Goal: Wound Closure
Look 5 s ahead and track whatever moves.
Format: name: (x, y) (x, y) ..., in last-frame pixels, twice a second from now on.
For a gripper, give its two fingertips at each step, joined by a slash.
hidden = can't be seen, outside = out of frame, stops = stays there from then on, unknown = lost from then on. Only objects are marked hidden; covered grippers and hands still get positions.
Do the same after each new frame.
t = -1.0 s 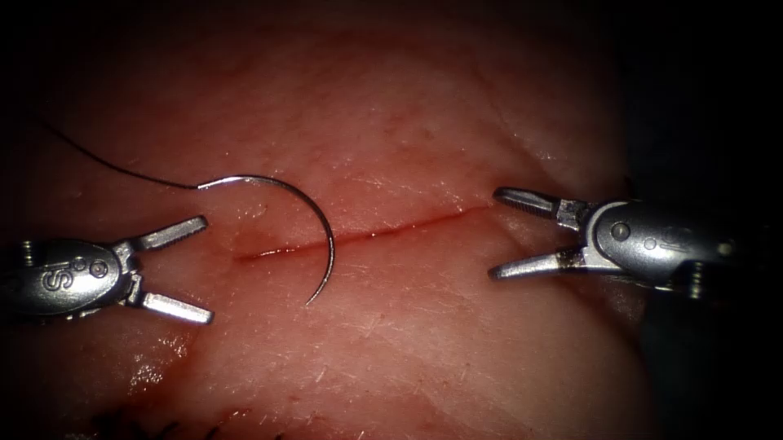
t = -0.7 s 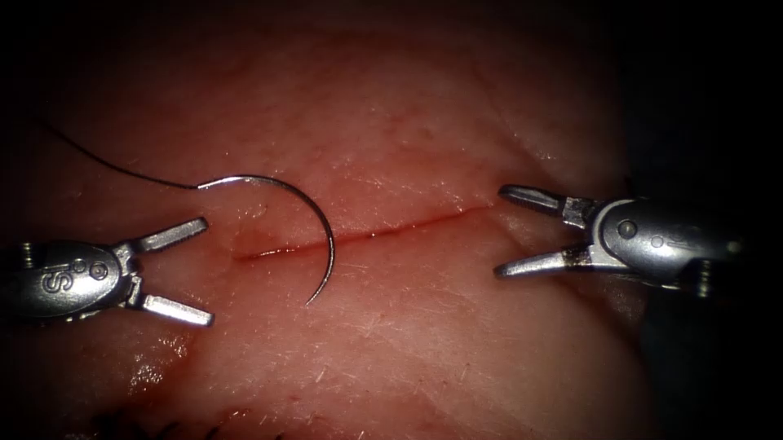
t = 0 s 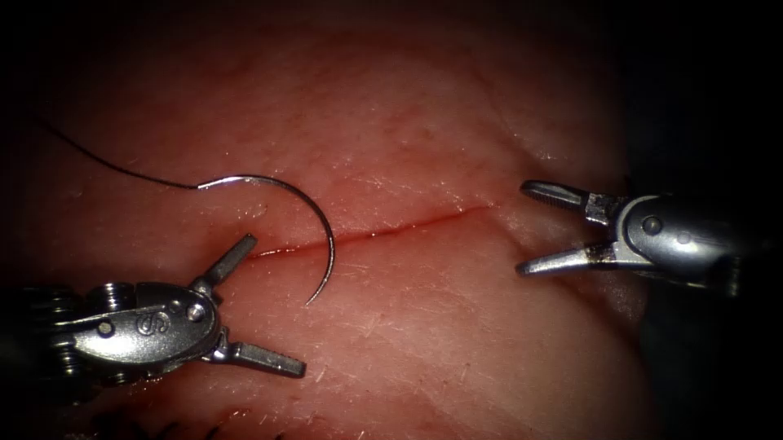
curved suture needle: (289, 220) (289, 220) (289, 220) (310, 209) (332, 198) (342, 208) (357, 203) (367, 203) (373, 212) (380, 222) (388, 228)
black suture thread: (113, 164) (113, 164) (113, 164) (147, 128) (181, 93) (193, 87) (209, 73) (219, 69) (223, 71) (228, 75) (235, 79)
left gripper: (252, 240)/(303, 370) (290, 229)/(351, 339) (294, 233)/(344, 310) (310, 256)/(342, 304) (327, 278)/(339, 297) (336, 297)/(344, 311) (347, 297)/(357, 312) (350, 292)/(359, 308) (355, 296)/(363, 312) (358, 303)/(369, 320) (361, 308)/(372, 325)
right gripper: (521, 187)/(516, 269) (519, 194)/(514, 277) (517, 200)/(514, 286) (517, 204)/(513, 289) (517, 207)/(513, 293) (512, 201)/(502, 280) (501, 166)/(472, 237) (474, 135)/(425, 206) (439, 134)/(384, 204) (412, 141)/(358, 208) (407, 144)/(356, 202)

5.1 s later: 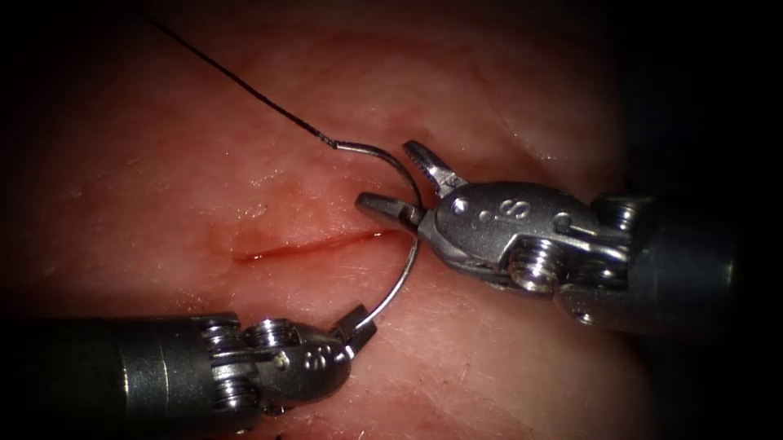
curved suture needle: (389, 229) (408, 225) (427, 221) (445, 218) (435, 231) (424, 244) (407, 236) (385, 216) (347, 179) (298, 170) (278, 166)
black suture thread: (236, 79) (255, 75) (274, 70) (294, 65) (298, 66) (301, 68) (294, 64) (277, 59) (234, 85) (183, 148) (159, 186)
left gripper: (362, 309)/(373, 326) (319, 291)/(343, 354) (275, 273)/(313, 382) (231, 254)/(283, 409) (240, 238)/(271, 351) (249, 221)/(259, 292) (268, 248)/(272, 287) (290, 279)/(292, 293) (304, 280)/(307, 292) (305, 283)/(307, 295) (301, 290)/(303, 300)
right gripper: (407, 144)/(357, 200) (414, 140)/(377, 185) (421, 136)/(396, 170) (428, 132)/(416, 155) (403, 146)/(396, 171) (377, 161)/(377, 186) (357, 154)/(359, 180) (336, 135)/(339, 160) (297, 104)/(300, 129) (249, 106)/(252, 131) (231, 109)/(233, 133)

